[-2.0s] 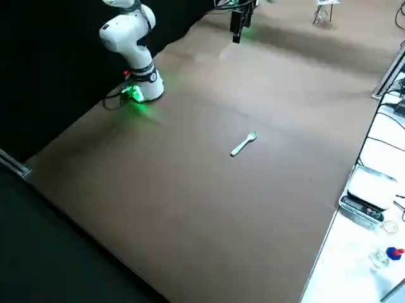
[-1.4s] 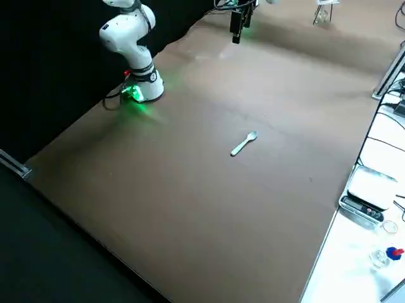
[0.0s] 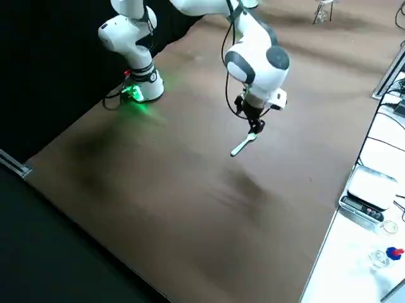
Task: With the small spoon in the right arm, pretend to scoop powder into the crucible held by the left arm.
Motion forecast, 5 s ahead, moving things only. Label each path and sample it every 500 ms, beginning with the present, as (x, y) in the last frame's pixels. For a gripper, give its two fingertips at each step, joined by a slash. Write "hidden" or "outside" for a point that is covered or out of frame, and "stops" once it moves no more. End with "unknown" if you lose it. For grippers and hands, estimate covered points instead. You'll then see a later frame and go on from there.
small pale green spoon: (244, 143) (244, 143) (244, 143) (244, 143) (244, 143) (243, 134) (246, 113) (257, 77) (265, 54) (269, 59) (273, 64)
left gripper: (255, 133)/(240, 118) (251, 140)/(237, 128) (247, 148)/(234, 138) (245, 148)/(236, 142) (243, 148)/(238, 144) (242, 139)/(238, 135) (245, 117)/(243, 112) (256, 80)/(256, 75) (261, 56)/(264, 52) (265, 61)/(268, 57) (269, 66)/(271, 62)
right gripper: outside outside outside outside outside outside outside (310, 10)/(312, 8) (305, 16)/(308, 14) (304, 22)/(306, 20) (303, 28)/(305, 26)

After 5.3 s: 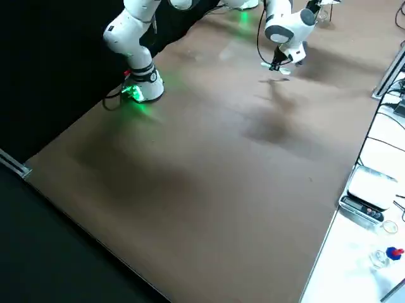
small pale green spoon: (276, 68) (286, 54) (288, 33) (286, 18) hidden hidden hidden hidden (271, 67) (260, 95) (250, 123)
small white crucible: hidden hidden hidden (298, 37) (299, 36) (300, 36) (305, 31) (317, 18) (325, 8) hidden hidden
left gripper: (271, 69)/(274, 65) (281, 56)/(283, 51) (283, 36)/(284, 30) (281, 21)/(283, 15) (280, 22)/(282, 17) (279, 24)/(282, 19) (277, 31)/(280, 26) (273, 49)/(275, 44) (267, 69)/(269, 64) (257, 98)/(257, 93) (247, 127)/(245, 122)
right gripper: (302, 32)/(304, 30) (301, 32)/(303, 30) (298, 34)/(301, 32) (296, 35)/(299, 33) (297, 35)/(300, 33) (298, 35)/(300, 32) (303, 30)/(305, 27) (315, 17)/(317, 14) (323, 8)/(326, 5) outside outside

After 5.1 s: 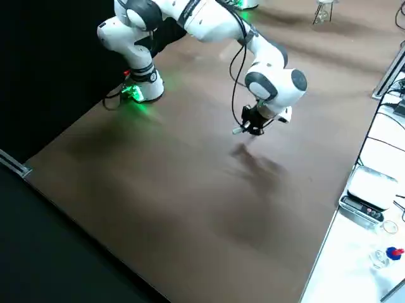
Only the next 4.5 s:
small pale green spoon: (248, 127) (245, 136) (243, 140) stops
left gripper: (246, 131)/(243, 126) (244, 141)/(240, 137) (244, 148)/(236, 140) (246, 149)/(233, 136) (248, 143)/(234, 125) (250, 132)/(237, 111) (253, 102)/(249, 80) (252, 76)/(253, 57) (251, 51)/(257, 35) (249, 39)/(257, 24)

